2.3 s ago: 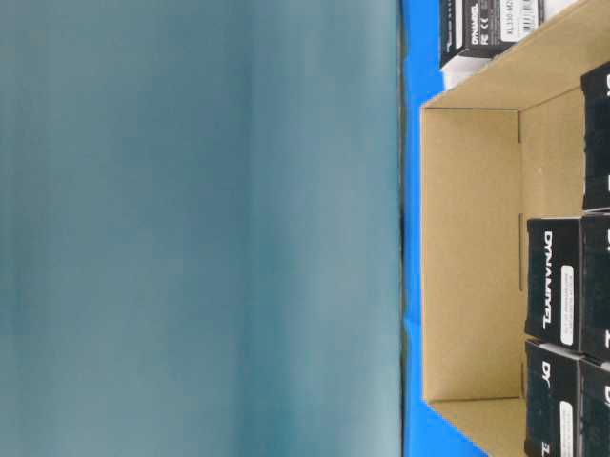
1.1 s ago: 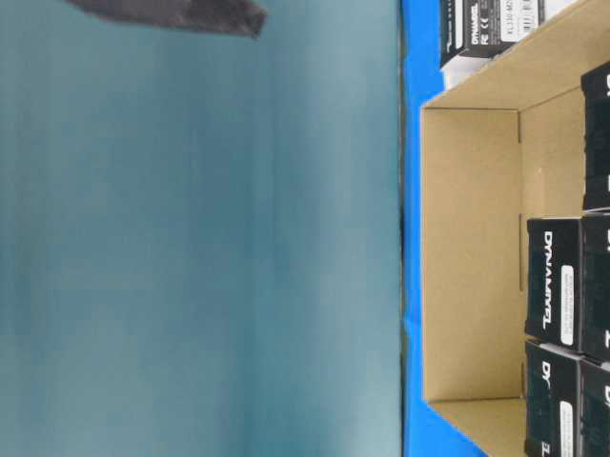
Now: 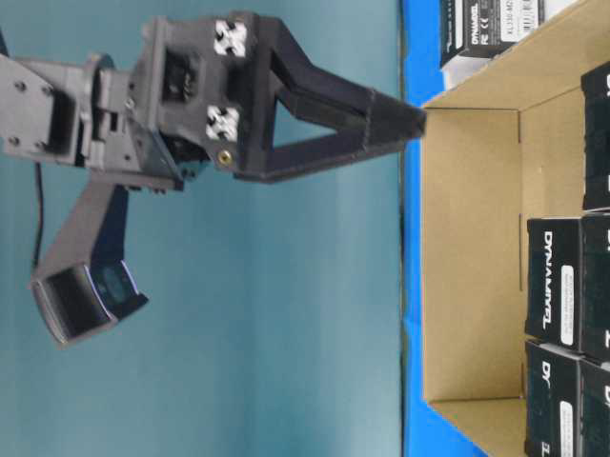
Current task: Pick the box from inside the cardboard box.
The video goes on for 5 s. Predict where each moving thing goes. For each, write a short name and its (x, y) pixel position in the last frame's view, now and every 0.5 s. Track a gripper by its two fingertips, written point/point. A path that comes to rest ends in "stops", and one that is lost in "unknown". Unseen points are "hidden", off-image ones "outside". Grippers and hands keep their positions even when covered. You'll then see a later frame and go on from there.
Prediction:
black Dynamixel box: (571, 280) (571, 280) (571, 280) (571, 280) (570, 279) (560, 276) (543, 268) (535, 259) (532, 249) stops
black robot gripper: (424, 123)/(412, 125) (472, 189)/(457, 188) (522, 251)/(506, 247) (551, 300)/(513, 278) (568, 301)/(534, 284) (558, 291)/(534, 281) (526, 283)/(507, 274) (500, 275)/(483, 267) (419, 264)/(404, 257) (170, 248)/(161, 243) (49, 258)/(46, 252)

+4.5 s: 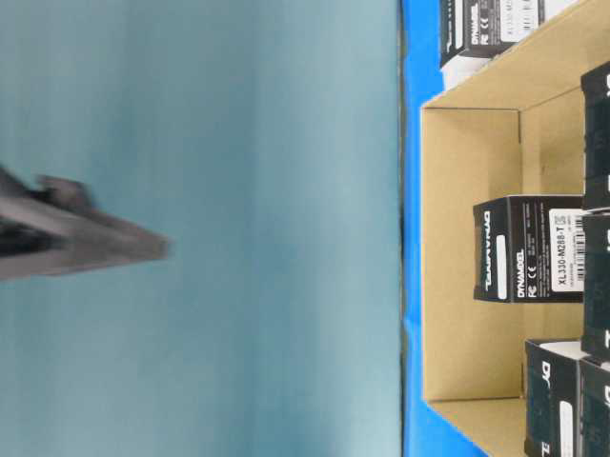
black Dynamixel box: (532, 249) (532, 249) (532, 249) (532, 249) (532, 249) (532, 249) (532, 250) (464, 223) (226, 117) (259, 4) hidden
black robot gripper: (172, 248)/(162, 243) (48, 258)/(45, 252) (211, 249)/(199, 245) (323, 250)/(298, 242) (435, 250)/(396, 239) (547, 250)/(494, 236) (592, 248)/(535, 236) (494, 228)/(458, 218) (245, 120)/(228, 119) outside outside

